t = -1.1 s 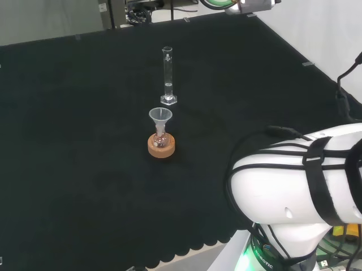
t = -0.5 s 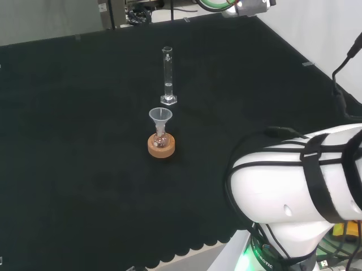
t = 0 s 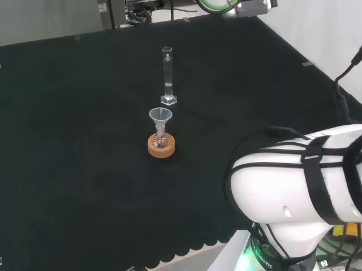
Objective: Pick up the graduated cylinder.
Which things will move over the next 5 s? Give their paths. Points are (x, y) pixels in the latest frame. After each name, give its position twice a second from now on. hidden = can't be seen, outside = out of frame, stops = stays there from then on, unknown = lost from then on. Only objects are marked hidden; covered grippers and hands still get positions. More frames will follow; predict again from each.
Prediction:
robot's hand: outside outside (181, 6) (180, 29) (185, 31) (182, 39) (182, 50) (177, 61) (172, 64) (171, 66) (165, 66)

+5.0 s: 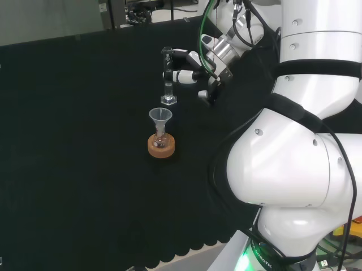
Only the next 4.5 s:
clear glass graduated cylinder: (168, 77) (168, 77) (168, 77) (168, 77) (168, 77) (168, 77) (171, 77) (174, 75) (178, 69) (180, 66)
robot's hand: (165, 66) (163, 70) (161, 72) (161, 75) (161, 71) (160, 70) (161, 76) (164, 74) (168, 70) (172, 67)

